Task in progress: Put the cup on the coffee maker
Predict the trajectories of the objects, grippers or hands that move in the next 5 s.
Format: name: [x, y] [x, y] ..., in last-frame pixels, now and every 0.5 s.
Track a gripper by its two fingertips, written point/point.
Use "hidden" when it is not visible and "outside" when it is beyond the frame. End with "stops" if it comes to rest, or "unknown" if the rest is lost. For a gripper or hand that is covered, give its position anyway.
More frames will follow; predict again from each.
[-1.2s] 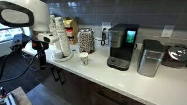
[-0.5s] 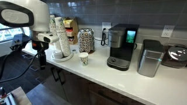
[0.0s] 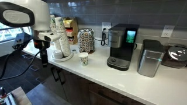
patterned paper cup: [84, 59] [84, 59] [84, 59] [84, 59] [84, 59] [84, 59] [84, 59] [87, 58] [93, 56] [96, 55] [105, 54]
gripper: [46, 67]/[44, 60] [57, 60]/[57, 52] [58, 61]/[57, 53] [71, 60]/[69, 53] [78, 61]/[77, 54] [81, 62]/[80, 57] [82, 61]/[82, 60] [86, 59]/[86, 59] [92, 59]/[92, 59] [95, 58]/[95, 57] [102, 56]/[103, 56]

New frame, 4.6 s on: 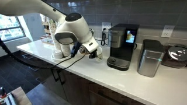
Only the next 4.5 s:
patterned paper cup: [98, 54] [107, 55] [110, 56] [111, 56] stops
gripper: [96, 57]/[97, 57] [104, 57]/[104, 57] [106, 58]/[106, 58] [107, 59]/[109, 56] [106, 61]/[111, 53] [106, 59]/[110, 50] [100, 60]/[101, 50] [96, 62]/[94, 51] [95, 62]/[92, 52] [95, 63]/[91, 52]

